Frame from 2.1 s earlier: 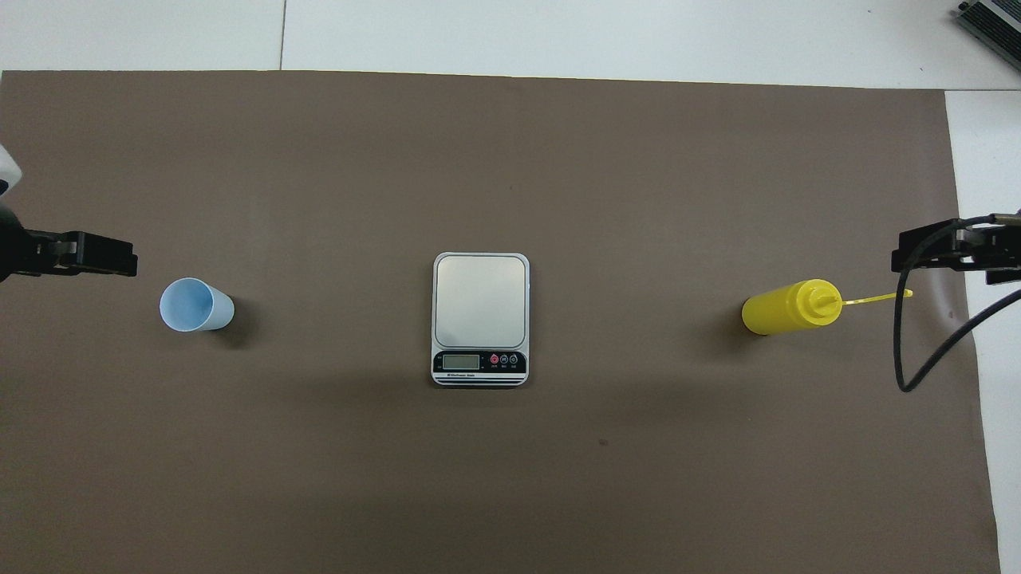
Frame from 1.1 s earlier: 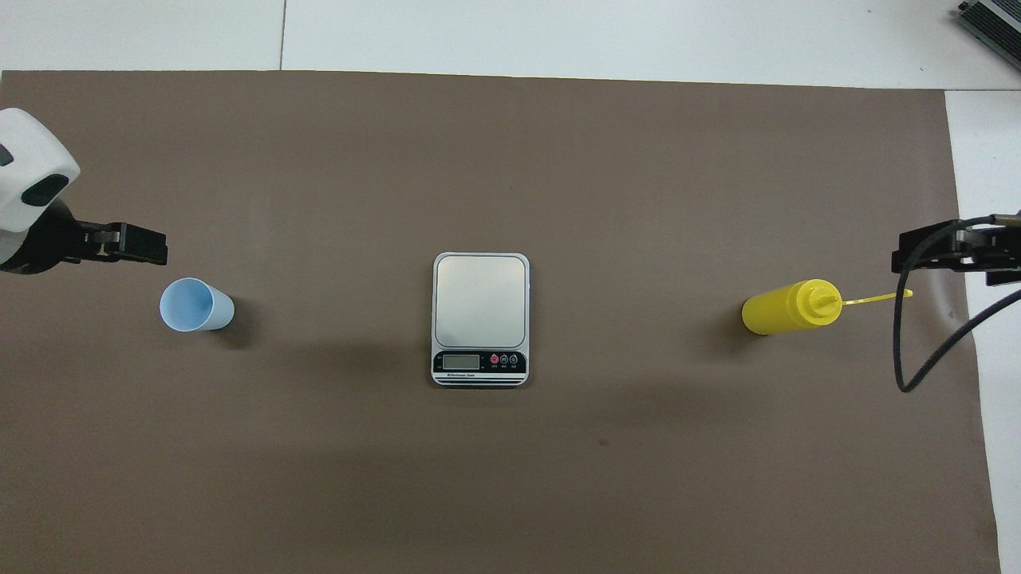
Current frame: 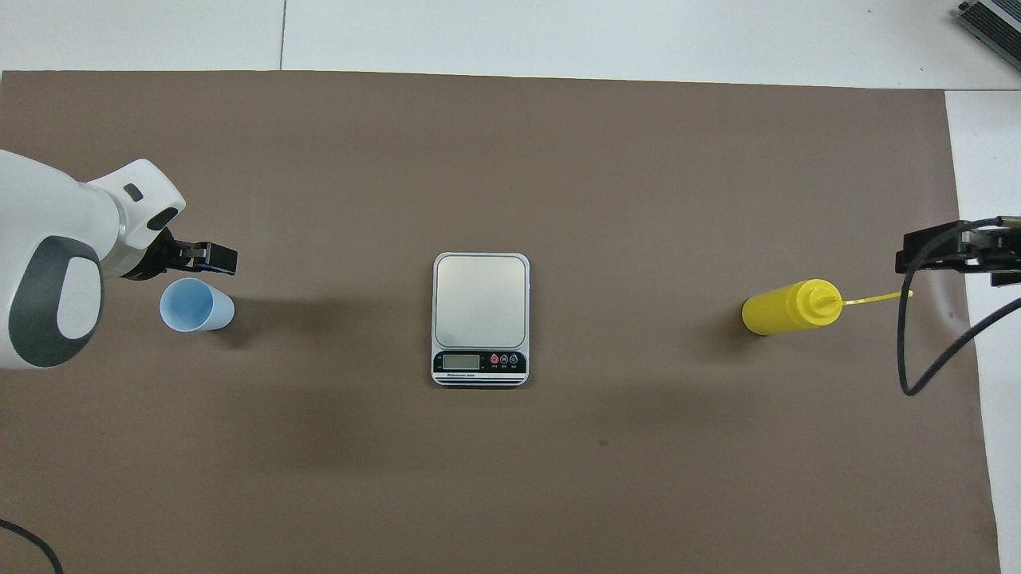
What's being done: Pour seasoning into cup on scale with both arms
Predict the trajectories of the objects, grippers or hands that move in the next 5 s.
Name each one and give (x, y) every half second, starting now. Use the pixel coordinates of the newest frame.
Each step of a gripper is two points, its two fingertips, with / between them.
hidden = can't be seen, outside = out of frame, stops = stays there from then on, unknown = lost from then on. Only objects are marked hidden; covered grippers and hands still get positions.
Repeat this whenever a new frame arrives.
light blue cup: (196, 305) (196, 305) (196, 305) (196, 305) (196, 305) (196, 305) (196, 300) (197, 293) (234, 284) (310, 276) (385, 295)
robot's left gripper: (226, 263)/(163, 262) (234, 277)/(173, 276) (244, 293)/(184, 291) (244, 298)/(196, 296) (231, 298)/(201, 295) (224, 298)/(208, 296) (218, 297)/(212, 296) (217, 282)/(214, 281) (294, 262)/(291, 263) (396, 282)/(393, 282) (464, 285)/(460, 285)

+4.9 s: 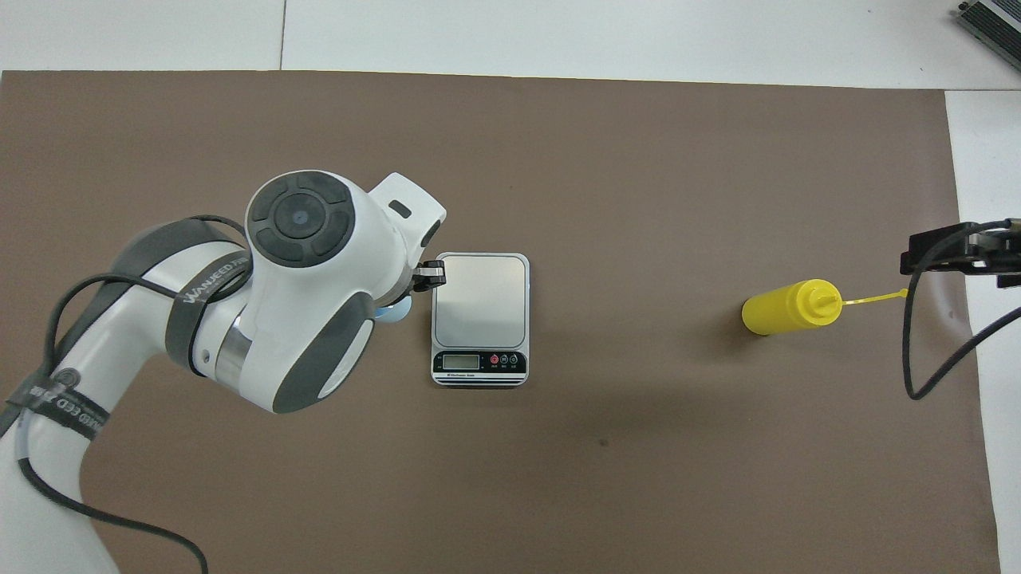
light blue cup: (385, 295) hidden hidden hidden hidden hidden hidden (466, 290) stops
robot's left gripper: (456, 283)/(453, 284) (483, 286)/(480, 287) (487, 283)/(484, 284) (489, 281)/(486, 281) (501, 277)/(472, 282) (502, 271)/(468, 277) (486, 266)/(450, 271) (358, 228)/(313, 226) (199, 201)/(148, 197) (70, 214)/(17, 207) (121, 243)/(68, 234)
robot's right gripper: (1001, 276)/(910, 263) (1001, 276)/(910, 263) (1001, 276)/(910, 263) (1001, 276)/(910, 263) (1012, 277)/(919, 264) (1012, 275)/(920, 273) (979, 267)/(911, 291) (965, 277)/(914, 317) (955, 288)/(918, 337) (924, 286)/(897, 336) (889, 283)/(868, 334)

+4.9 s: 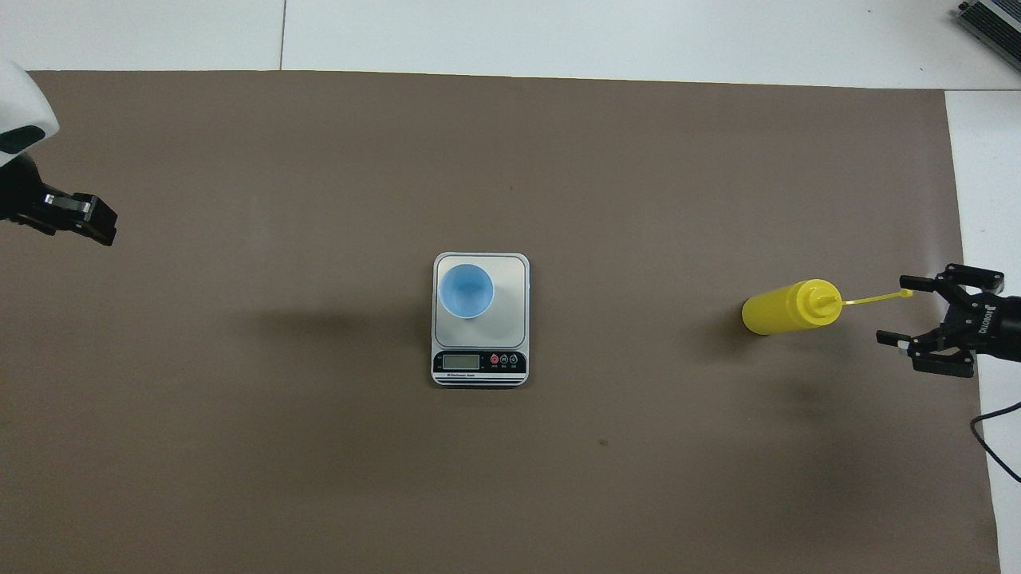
yellow squeeze bottle: (793, 308) (793, 308) (793, 308) (793, 308) (793, 308) (790, 305) (791, 300) (786, 296) (757, 274) (697, 259) (623, 258)
robot's left gripper: (104, 234)/(49, 225) (143, 252)/(88, 245) (157, 252)/(80, 242) (130, 240)/(42, 229) (102, 241)/(7, 232) (94, 248)/outside (78, 249)/outside (96, 250)/(2, 243) (106, 250)/(17, 246) (98, 255)/(7, 252) (98, 256)/(7, 252)
robot's right gripper: (902, 282)/(880, 332) (860, 291)/(842, 341) (823, 287)/(808, 336) (809, 284)/(796, 336) (790, 271)/(775, 321) (782, 269)/(767, 318) (774, 276)/(764, 307) (764, 272)/(754, 304) (727, 242)/(713, 275) (645, 235)/(628, 262) (592, 241)/(574, 269)

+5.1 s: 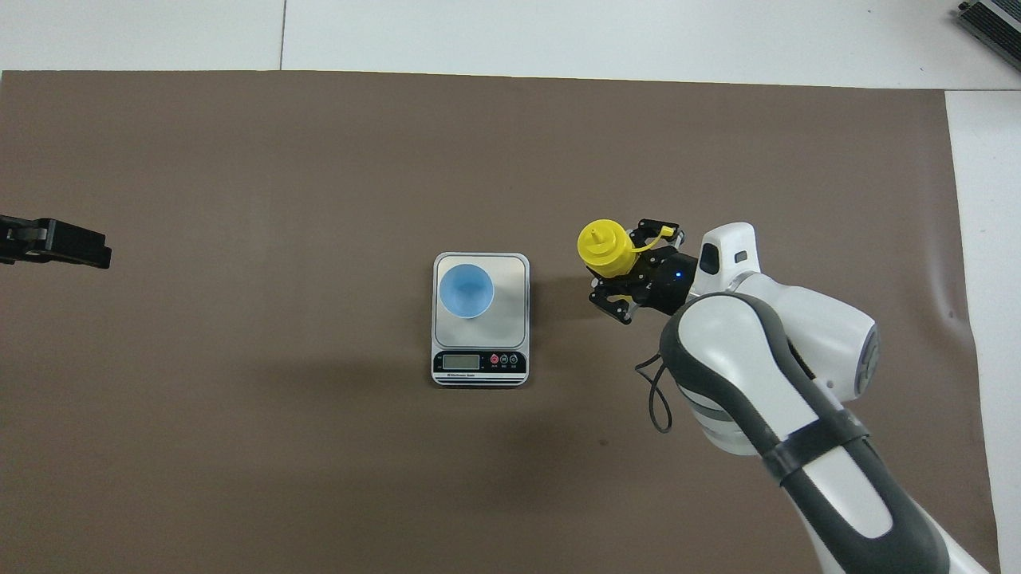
yellow squeeze bottle: (611, 258) (585, 263) (558, 283) (557, 291) (565, 298) (557, 306) (575, 303) (564, 312) stops
robot's right gripper: (589, 241)/(572, 269) (567, 249)/(552, 279) (566, 267)/(554, 297) (567, 270)/(555, 300) (560, 276)/(548, 305) (572, 275)/(561, 305) (578, 272)/(570, 301) (568, 281)/(562, 308) stops

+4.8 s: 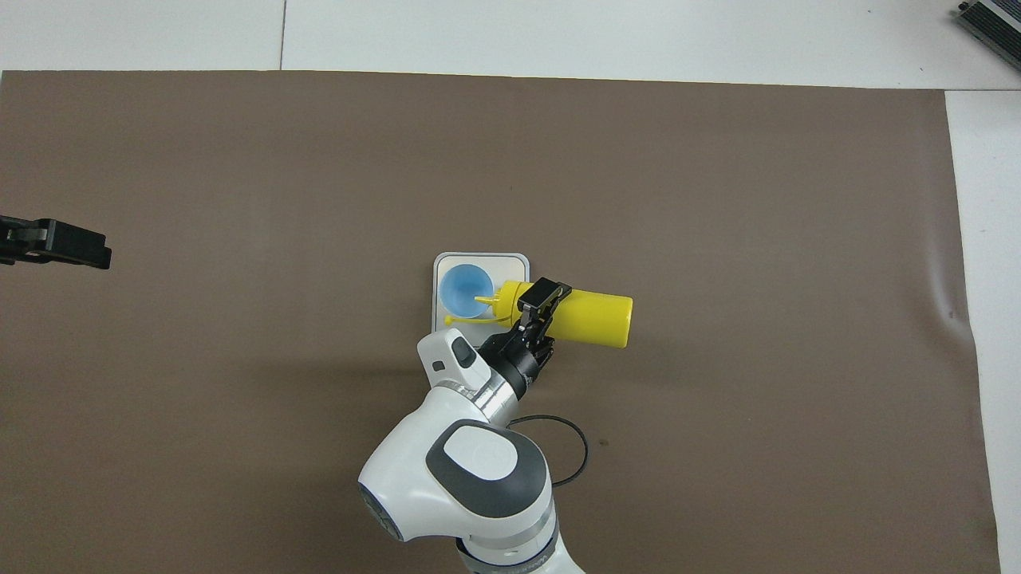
yellow squeeze bottle: (563, 312) (569, 308) (589, 295) (613, 293) (639, 293) (664, 294) (677, 287) (692, 277) (714, 276) (769, 290) (789, 296)
robot's right gripper: (570, 279)/(566, 303) (575, 275)/(570, 298) (602, 258)/(589, 283) (625, 262)/(606, 286) (655, 265)/(633, 288) (679, 268)/(658, 291) (683, 263)/(660, 286) (697, 259)/(676, 283) (728, 262)/(711, 287) (765, 276)/(751, 303) (794, 290)/(783, 319)

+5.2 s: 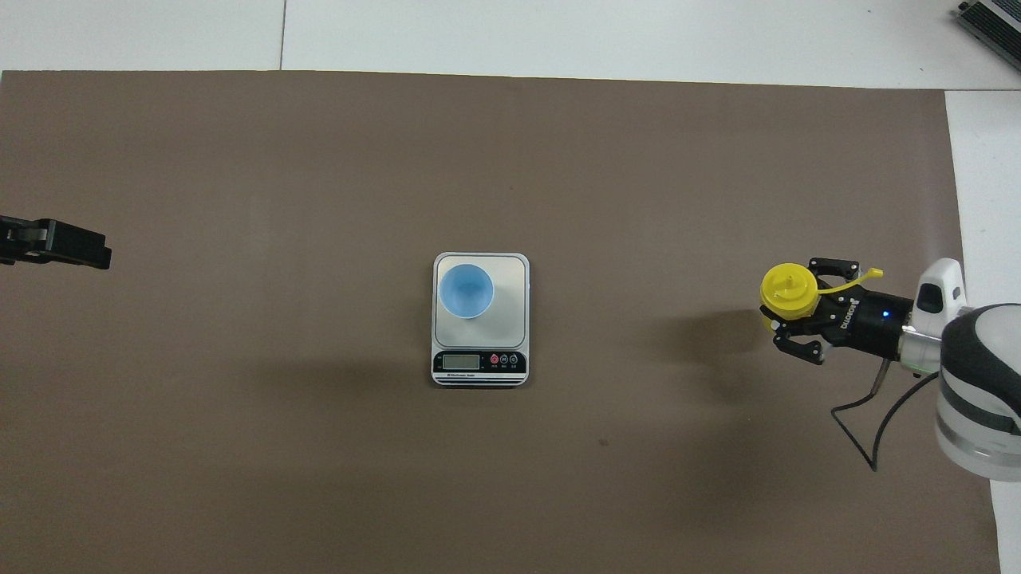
yellow squeeze bottle: (790, 297) (824, 323) (817, 327) (804, 327) stops
robot's right gripper: (802, 294)/(790, 323) (800, 302)/(790, 331) (792, 299)/(778, 336) (805, 288)/(785, 342) (819, 287)/(799, 343) (848, 308)/(829, 364) (897, 319)/(880, 379) (967, 333)/(946, 393) (999, 321)/(962, 367) (993, 304)/(941, 325) (985, 276)/(912, 272)

